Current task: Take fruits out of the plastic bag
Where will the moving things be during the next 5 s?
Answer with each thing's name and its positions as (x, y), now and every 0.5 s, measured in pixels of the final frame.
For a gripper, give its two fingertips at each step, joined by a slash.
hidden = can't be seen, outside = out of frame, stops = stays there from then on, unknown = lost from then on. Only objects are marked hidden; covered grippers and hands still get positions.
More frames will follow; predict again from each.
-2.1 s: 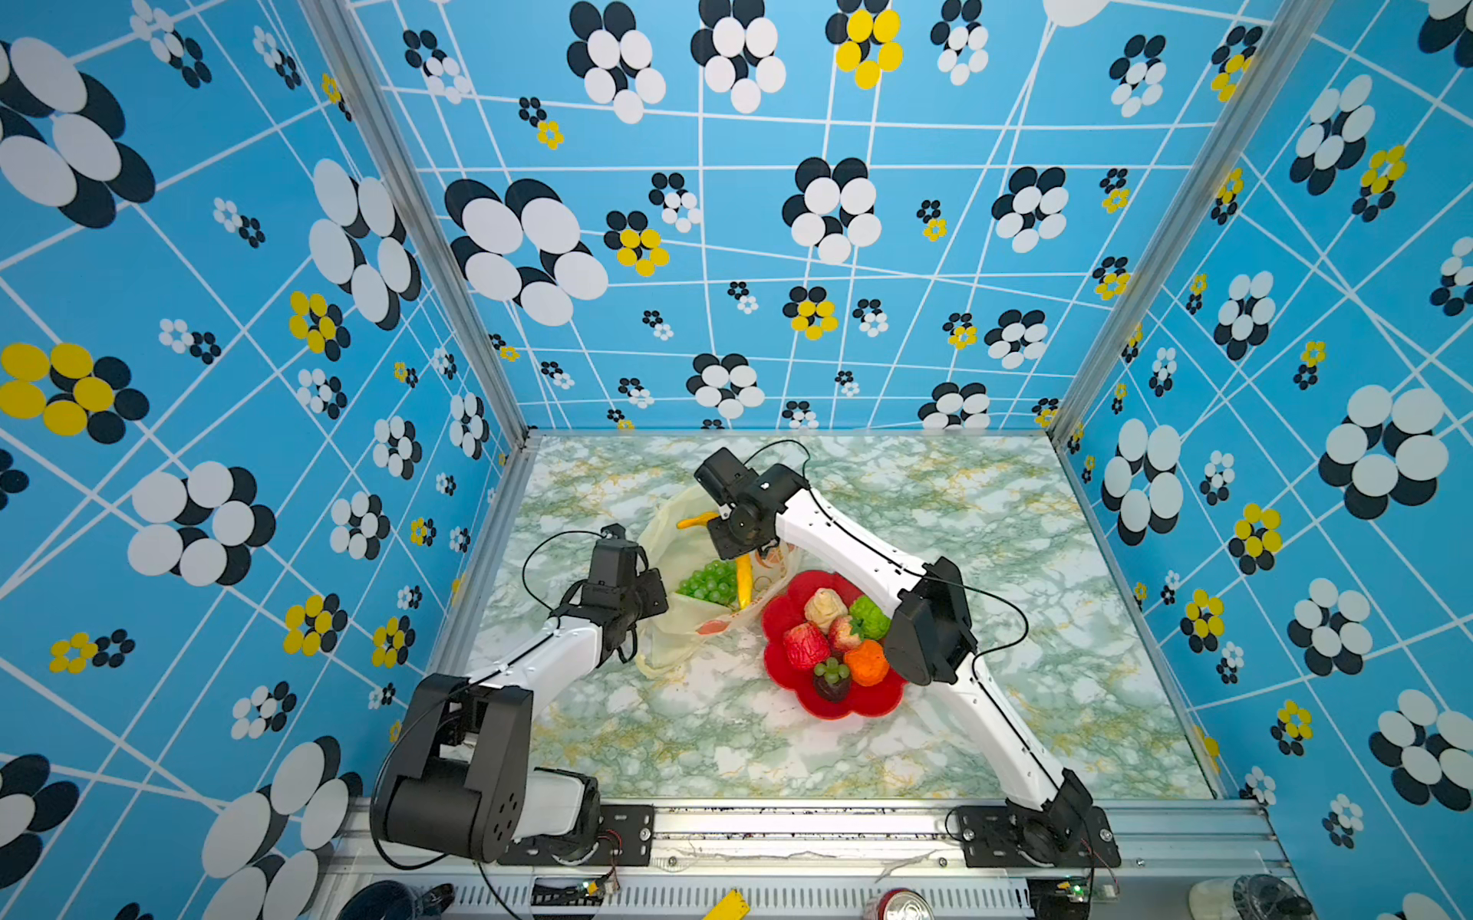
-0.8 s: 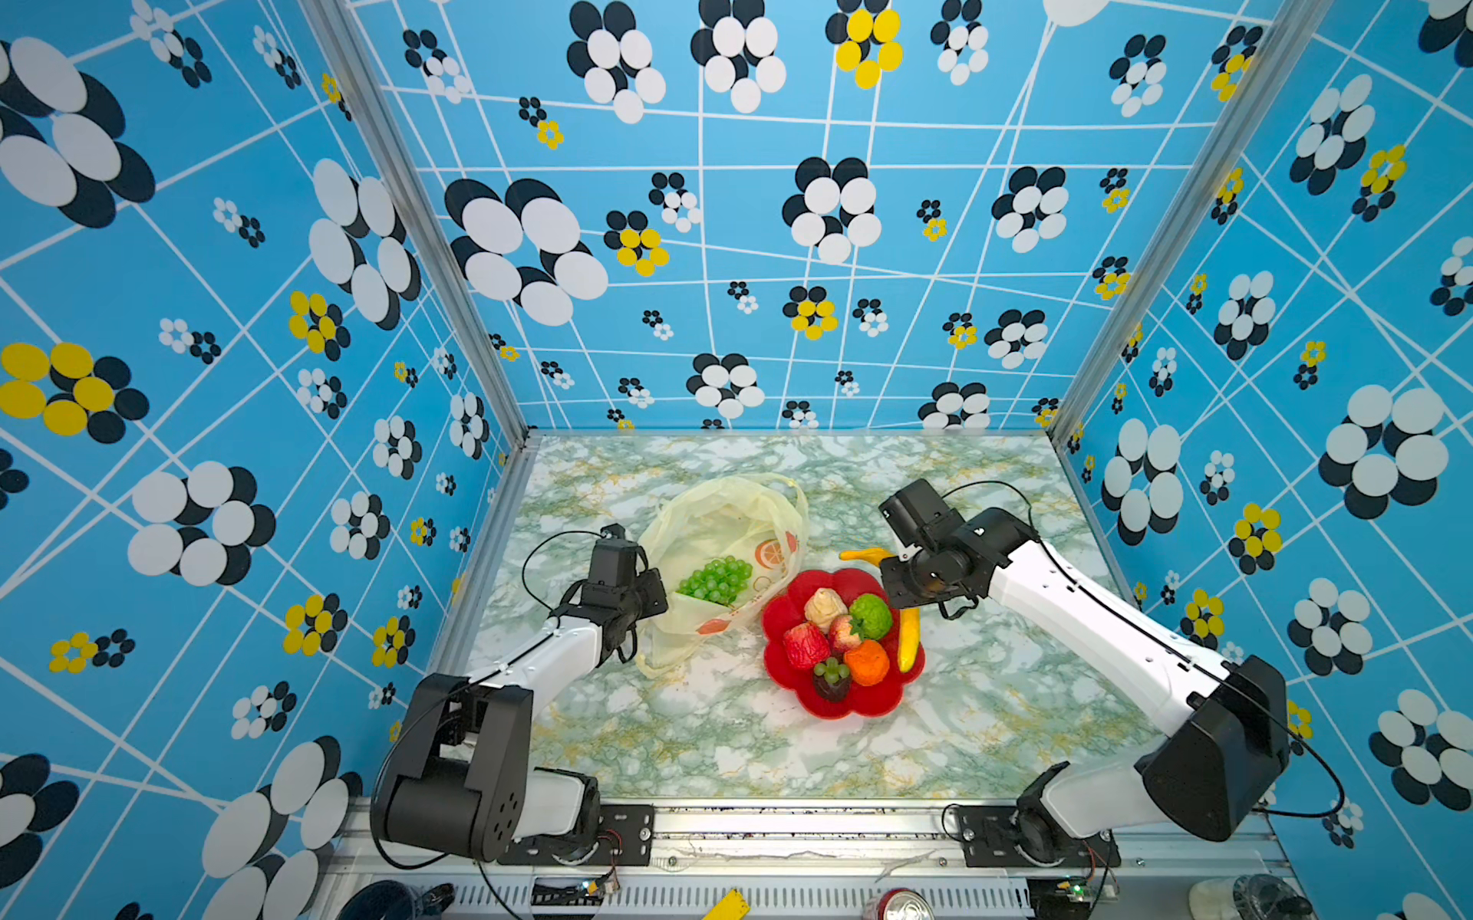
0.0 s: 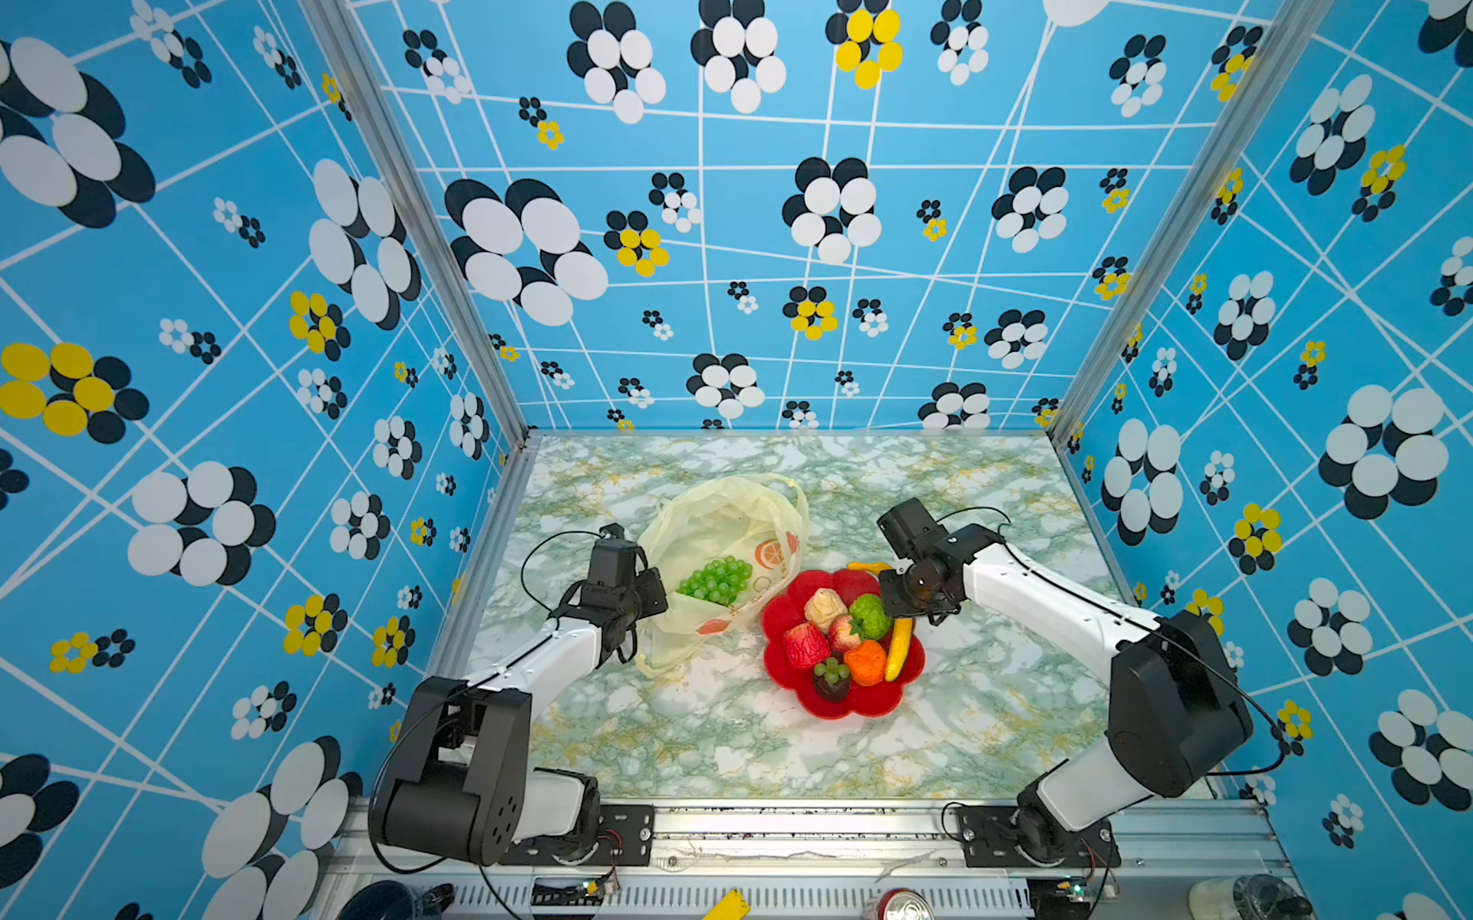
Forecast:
left gripper: (651, 589)/(656, 593) (651, 589)/(656, 593) (651, 589)/(656, 593) (651, 589)/(656, 593) (651, 589)/(656, 593) (661, 559)/(665, 563) (665, 553)/(669, 558) (667, 580)/(672, 584) (669, 589)/(673, 594) (669, 597)/(673, 602) (672, 602)/(676, 606)
right gripper: (888, 607)/(905, 593) (888, 611)/(905, 597) (887, 612)/(903, 598) (882, 610)/(899, 596) (878, 609)/(898, 594) (810, 574)/(827, 555) (748, 558)/(762, 536) (723, 589)/(732, 563) (716, 609)/(721, 580) (722, 591)/(728, 563) (712, 562)/(739, 571)

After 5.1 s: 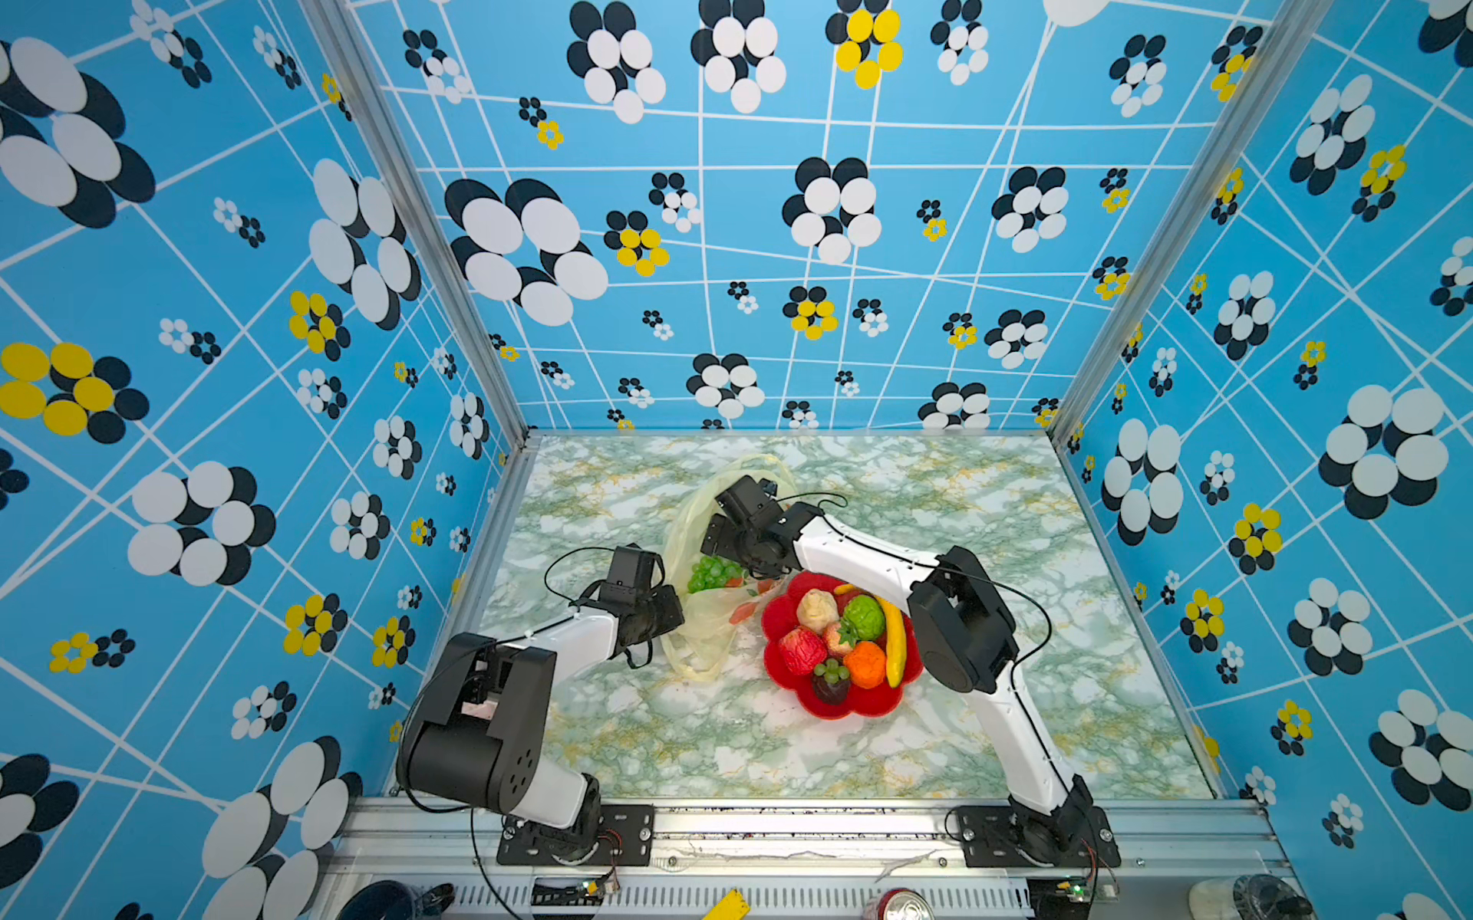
green grape bunch: (720, 568) (718, 570) (716, 570) (714, 566) (723, 547) (753, 552) (833, 632) (872, 678) (852, 677) (833, 674) (826, 676)
right gripper: (709, 557)/(741, 575) (707, 554)/(739, 573) (707, 554)/(730, 568) (709, 554)/(723, 561) (716, 527)/(727, 531) (741, 536)/(753, 540) (817, 619)/(829, 623) (854, 665)/(865, 667) (834, 670)/(845, 668) (813, 676)/(824, 672) (799, 676)/(810, 672)

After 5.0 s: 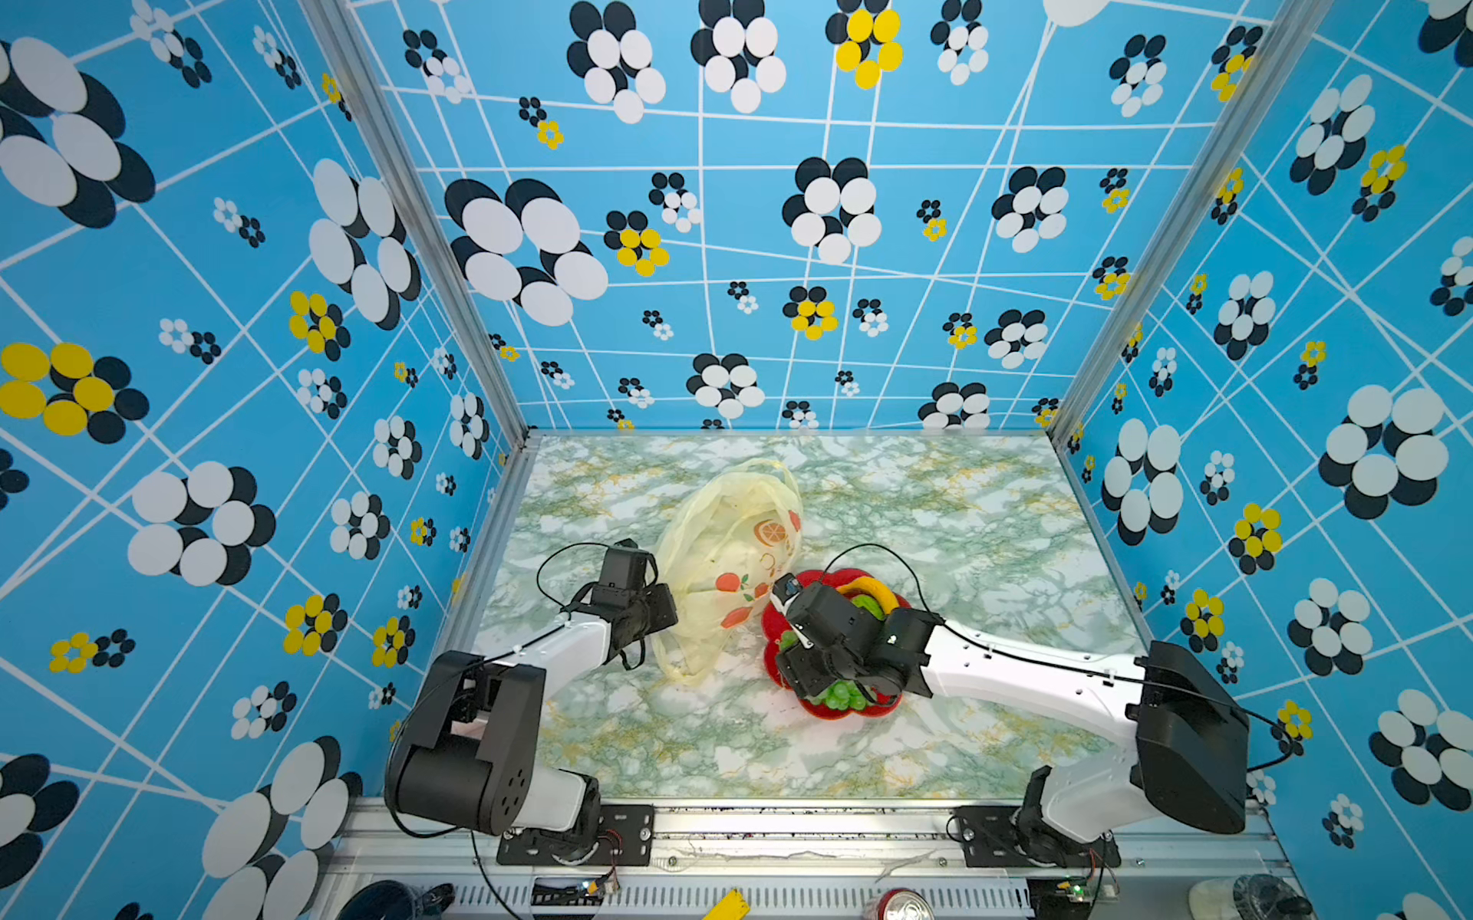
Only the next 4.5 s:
translucent yellow plastic bag: (727, 563) (727, 563) (727, 563) (741, 550) (785, 526) (829, 502) stops
left gripper: (665, 603)/(670, 607) (665, 603)/(670, 607) (665, 603)/(670, 607) (677, 575)/(681, 580) (727, 530)/(727, 541) (777, 485)/(773, 502) (755, 465)/(750, 497) (615, 532)/(668, 539) (585, 550)/(650, 552) (583, 556)/(648, 557)
right gripper: (799, 676)/(810, 672) (789, 683)/(803, 676) (787, 692)/(796, 667) (799, 667)/(789, 635) (838, 653)/(833, 621) (878, 640)/(877, 608) (941, 582)/(953, 547) (951, 574)/(1014, 572) (957, 569)/(1027, 574) (962, 563)/(1028, 570)

